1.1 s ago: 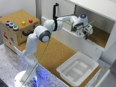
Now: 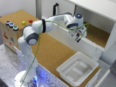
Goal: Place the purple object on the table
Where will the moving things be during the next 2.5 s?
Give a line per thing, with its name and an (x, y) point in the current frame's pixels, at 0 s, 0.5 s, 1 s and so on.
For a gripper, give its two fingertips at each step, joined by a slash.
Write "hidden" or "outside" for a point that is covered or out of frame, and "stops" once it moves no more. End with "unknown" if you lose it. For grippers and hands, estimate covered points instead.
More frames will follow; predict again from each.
dark purple cube: (77, 40) (66, 45) (60, 52) (60, 55) (63, 54) (63, 53)
gripper: (80, 34)/(79, 33) (69, 40)/(67, 39) (63, 48)/(61, 47) (63, 52)/(61, 51) (65, 51)/(63, 50) (66, 49)/(62, 46)

